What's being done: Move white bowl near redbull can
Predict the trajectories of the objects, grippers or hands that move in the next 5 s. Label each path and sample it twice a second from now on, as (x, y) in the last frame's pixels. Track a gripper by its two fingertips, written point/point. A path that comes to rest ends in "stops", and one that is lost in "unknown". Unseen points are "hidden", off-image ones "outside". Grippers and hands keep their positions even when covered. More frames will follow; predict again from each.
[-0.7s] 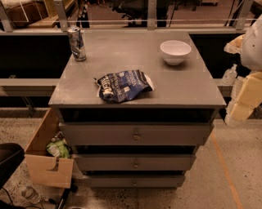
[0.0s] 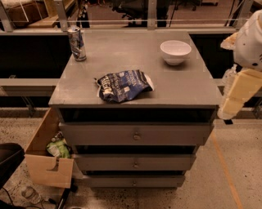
robot gripper: (222, 117)/(221, 45) (214, 106)/(215, 40) (206, 95)/(209, 35) (203, 96)/(208, 36) (196, 92)/(199, 37) (188, 87)/(190, 38) (184, 83)/(186, 40) (181, 80)/(184, 42) (178, 77)/(181, 45) (174, 71)/(178, 50) (173, 64)/(176, 55)

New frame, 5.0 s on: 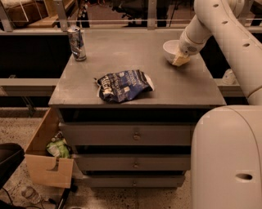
white bowl: (178, 52) (178, 52) (178, 52) (171, 42) (163, 33) (145, 30) (128, 27) (113, 35) (103, 46) (99, 54) (99, 54)
robot gripper: (173, 64)/(176, 55) (173, 64)/(176, 55) (172, 64)/(175, 54) (168, 56)/(170, 45) (162, 48)/(164, 37) (146, 46)/(147, 34) (130, 43)/(131, 30) (116, 50)/(117, 37) (107, 60)/(107, 47) (103, 68)/(102, 55) (102, 69)/(102, 57)

